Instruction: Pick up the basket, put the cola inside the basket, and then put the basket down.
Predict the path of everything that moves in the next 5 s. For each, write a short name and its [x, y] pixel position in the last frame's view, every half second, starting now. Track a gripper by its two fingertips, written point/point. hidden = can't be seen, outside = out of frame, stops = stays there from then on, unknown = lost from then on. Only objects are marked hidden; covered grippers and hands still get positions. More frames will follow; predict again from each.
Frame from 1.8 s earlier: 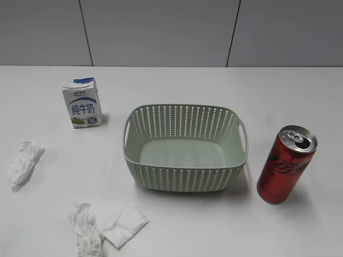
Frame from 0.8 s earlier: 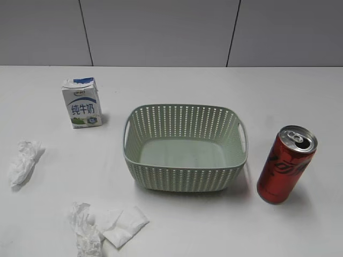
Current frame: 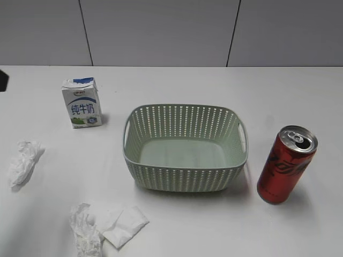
green perforated basket: [185, 148] [185, 148] [185, 148] [184, 147] [176, 142] [169, 138] [165, 134] [167, 132] stops
robot's left gripper: outside [67, 75]/[95, 81] [103, 116]/[131, 121] [115, 147]/[138, 150] [132, 150]/[132, 150] [123, 126]/[123, 126] [111, 135]/[111, 135] [114, 132]/[114, 132] stops
robot's right gripper: outside outside outside outside outside outside outside [316, 120]/outside [306, 134]/[338, 134] outside outside

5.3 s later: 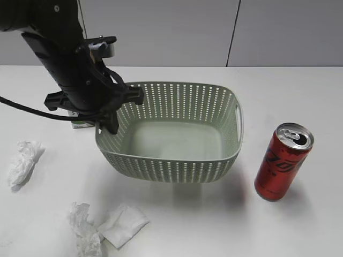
green perforated basket: [170, 132] [169, 135] [168, 135] [168, 135] [168, 135] [168, 135] [168, 135] [169, 133] [170, 135] [170, 137] [170, 140]
red cola can: [284, 162] [284, 162] [284, 162] [284, 162] [284, 162] [285, 162] [292, 161] [311, 104] [265, 107] [209, 119] [178, 127]
robot's left gripper: [116, 132]/[116, 132] [114, 135]/[114, 135] [114, 135]/[114, 135] [114, 135]/[114, 135] [113, 135]/[113, 135] [113, 135]/[113, 135] [113, 135]/[113, 135] [114, 135]/[114, 135] [118, 137]/[118, 137] [118, 138]/[118, 138] [117, 140]/[117, 140]
robot's right gripper: outside outside outside outside [289, 128]/[323, 117] [276, 143]/[309, 132] [278, 149]/[302, 140] [303, 95]/[329, 85] [253, 7]/outside [177, 101]/[197, 86] [163, 109]/[188, 92]

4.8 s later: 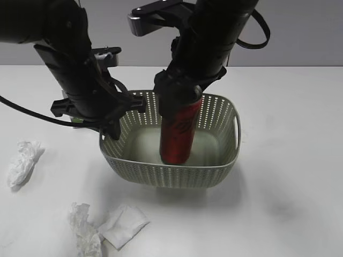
green perforated basket: [170, 139] [169, 141] [167, 132] [168, 117] [176, 118] stops
red cola can: [180, 125] [176, 130] [172, 121] [172, 106] [179, 108] stops
robot's left gripper: [118, 138]/[118, 138] [117, 140]/[117, 140] [111, 139]/[111, 139] [127, 113]/[127, 113] [123, 118]/[146, 116] [92, 89]/[126, 87] [2, 65]/[38, 63] outside/[0, 40] outside outside outside
robot's right gripper: [166, 108]/[187, 93] [162, 89]/[189, 71] [254, 11]/[284, 4] outside outside outside outside outside outside outside outside

